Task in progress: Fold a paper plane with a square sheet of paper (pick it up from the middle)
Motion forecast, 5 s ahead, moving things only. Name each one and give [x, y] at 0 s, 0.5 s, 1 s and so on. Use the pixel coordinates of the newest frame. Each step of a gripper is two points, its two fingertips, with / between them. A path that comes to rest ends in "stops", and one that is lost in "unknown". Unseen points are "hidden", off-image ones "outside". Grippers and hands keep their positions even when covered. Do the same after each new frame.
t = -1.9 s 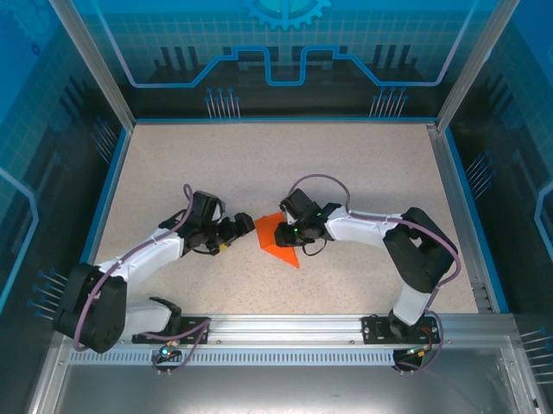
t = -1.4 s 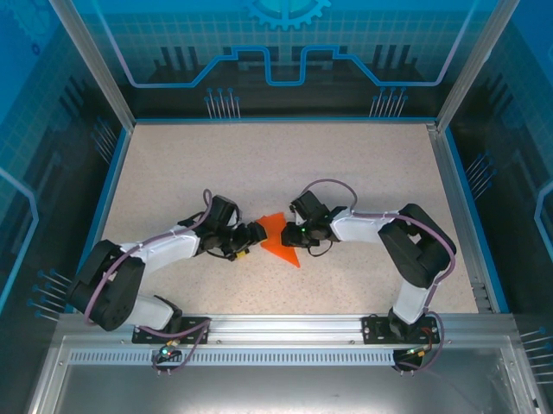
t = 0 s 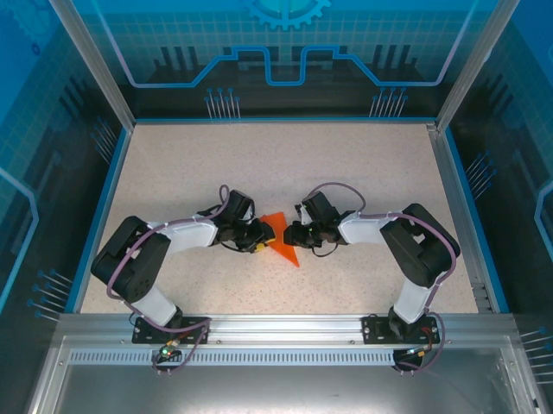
robot's left gripper: [267, 245]/[273, 240] [272, 240]/[272, 240] [274, 237]/[274, 237] [274, 238]/[274, 238] [274, 237]/[274, 237] [251, 224]/[262, 214] [249, 239]/[260, 229] [254, 239]/[264, 231] [263, 241]/[267, 238] [268, 242]/[271, 240] [274, 237]/[278, 235]
robot's right gripper: [285, 241]/[290, 242] [284, 239]/[297, 239] [288, 254]/[299, 243] [282, 249]/[289, 239] [281, 243]/[283, 240] [285, 241]/[285, 241] [282, 245]/[283, 244] stops

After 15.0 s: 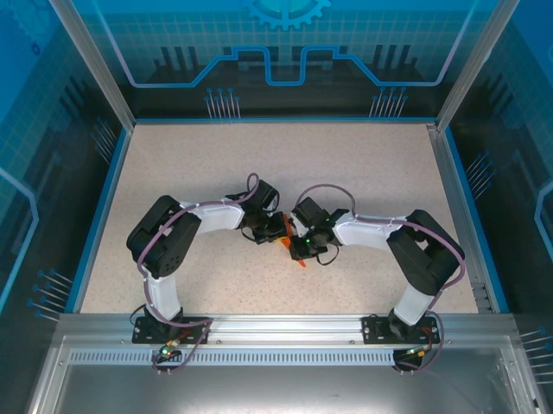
robot's left gripper: [283, 238]/[283, 238] [283, 238]/[283, 238] [283, 238]/[283, 238] [283, 238]/[283, 238] [283, 238]/[283, 238] [283, 236]/[286, 235] [288, 244]/[289, 244] [290, 248]/[290, 248] [289, 247]/[289, 247] [283, 239]/[283, 239] [275, 228]/[275, 228]
robot's right gripper: [294, 255]/[296, 255] [297, 257]/[298, 257] [301, 263]/[303, 263] [307, 268]/[308, 268] [294, 257]/[295, 257] [297, 259]/[298, 259] stops

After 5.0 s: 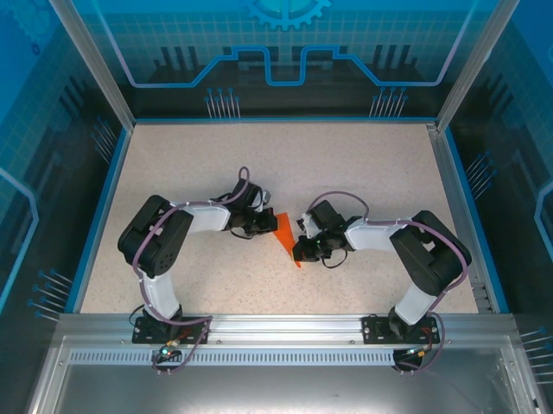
orange folded paper: [283, 235] [283, 235] [283, 235] [285, 237] [286, 237] [286, 237] [286, 237] [286, 237] [287, 238] [301, 216] [318, 224]
robot's left gripper: [276, 228]/[276, 228] [269, 221]/[269, 221] [258, 214]/[259, 213] [243, 203]/[251, 200] [255, 232]/[274, 226] [277, 234]/[296, 231] [275, 239]/[289, 237] [272, 246]/[284, 244] [278, 240]/[278, 240] [291, 219]/[291, 219] [307, 225]/[307, 225]
robot's right gripper: [297, 261]/[297, 261] [297, 261]/[297, 261] [296, 260]/[297, 260] [292, 247]/[306, 247] [315, 225]/[341, 229] [330, 230]/[357, 236] [330, 229]/[358, 236] [330, 229]/[358, 236] [330, 230]/[358, 237] [333, 224]/[359, 232] [322, 225]/[338, 229]

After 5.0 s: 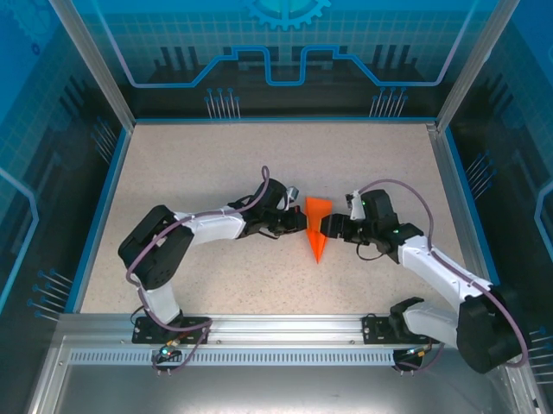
orange folded paper: [318, 224] [307, 233] [304, 234] [302, 234] stops
robot's left gripper: [307, 226]/[307, 226] [297, 235]/[297, 235] [294, 237]/[294, 237] [290, 238]/[290, 238] stops
robot's right gripper: [321, 226]/[337, 229] [303, 232]/[317, 234] [297, 231]/[313, 233] [298, 231]/[318, 234] [301, 232]/[319, 235] [306, 232]/[318, 234] [314, 230]/[315, 231] [317, 235]/[319, 236] [305, 235]/[315, 237] [302, 247]/[312, 248] [298, 251]/[308, 252]

